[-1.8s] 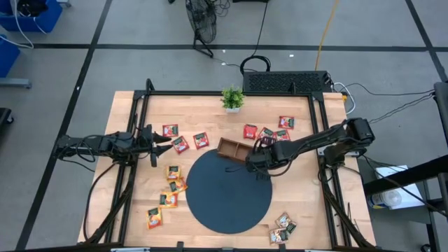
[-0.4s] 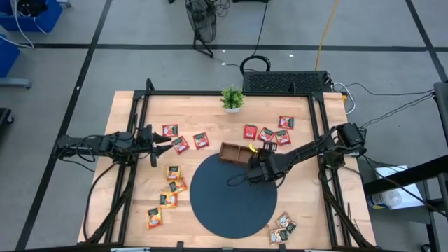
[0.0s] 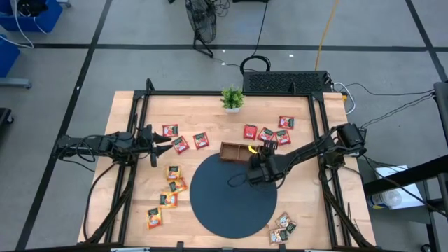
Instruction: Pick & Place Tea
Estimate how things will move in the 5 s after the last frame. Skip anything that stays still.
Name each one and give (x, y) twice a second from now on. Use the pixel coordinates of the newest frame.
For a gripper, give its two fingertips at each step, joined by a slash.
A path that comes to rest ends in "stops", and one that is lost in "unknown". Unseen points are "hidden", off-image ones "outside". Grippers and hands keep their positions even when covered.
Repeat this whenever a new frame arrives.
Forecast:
beige tea packet: (283, 220) (283, 220) (283, 220) (283, 220) (283, 220) (283, 206) (282, 203) stops
robot's right gripper: (264, 155)/(264, 155) (265, 162)/(265, 162) (269, 217)/(269, 217) (273, 236)/(270, 227) (293, 234)/(291, 222) (293, 213)/(293, 203) (288, 214)/(287, 205) (288, 206)/(286, 197) (286, 205)/(285, 200) (285, 206)/(285, 206) (271, 213)/(271, 212)

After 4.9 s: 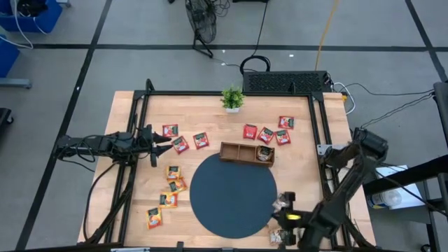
round dark blue mat: (233, 195) (233, 195) (232, 194) (228, 193) (226, 192) (228, 193) (230, 194) (235, 193) (242, 191) stops
beige tea packet: (280, 203) hidden hidden hidden (286, 193) (286, 193) (286, 193) (289, 194) (297, 197) (298, 196) hidden
robot's right gripper: (272, 213)/(272, 213) (273, 214)/(273, 201) (276, 209)/(278, 198) (264, 222)/(263, 210) (252, 214)/(252, 202) (255, 212)/(255, 210) (270, 203)/(270, 203) (275, 194)/(275, 194) (270, 215)/(270, 215) (267, 224)/(265, 213) (294, 196)/(298, 184)

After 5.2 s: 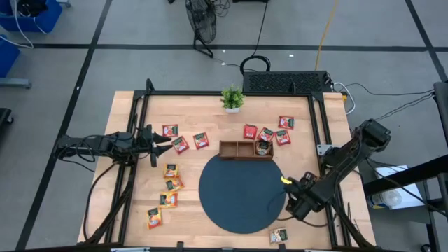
robot's right gripper: (293, 198)/(299, 188) (300, 195)/(308, 186) (307, 186)/(315, 177) (311, 194)/(319, 186) (309, 196)/(317, 188) (304, 199)/(306, 195) (300, 194)/(301, 193) (274, 166)/(274, 165) (261, 152)/(261, 151) (264, 152)/(264, 149) (263, 154)/(263, 147)

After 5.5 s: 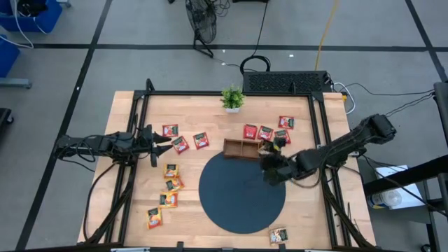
robot's right gripper: (261, 155)/(263, 148) (270, 151)/(272, 144) (266, 155)/(267, 148) (264, 153)/(264, 150) (264, 155)/(264, 155) (264, 152)/(265, 148) (265, 151)/(265, 145) (264, 154)/(264, 149) (263, 150)/(263, 150) (264, 150)/(264, 150) (271, 151)/(271, 151)

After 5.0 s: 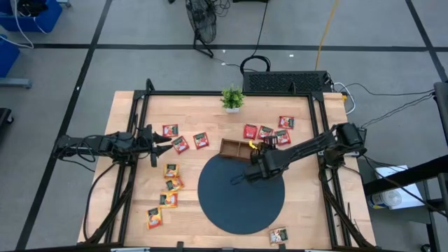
robot's right gripper: (271, 151)/(271, 151) (263, 147)/(263, 147) (265, 149)/(265, 149) (262, 151)/(262, 151) (261, 151)/(261, 151) (259, 149)/(258, 146) (260, 153)/(260, 150) (264, 157)/(264, 157) stops

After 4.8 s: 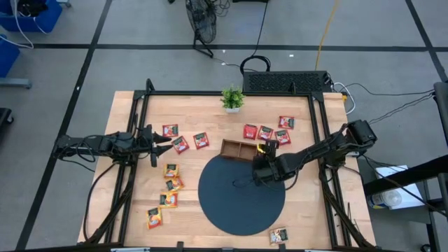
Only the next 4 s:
robot's right gripper: (262, 154)/(262, 154) (261, 168)/(261, 168) (278, 230)/(278, 230) (282, 238)/(278, 226) (289, 233)/(288, 224) (286, 232)/(285, 224) (285, 239)/(283, 230) stops

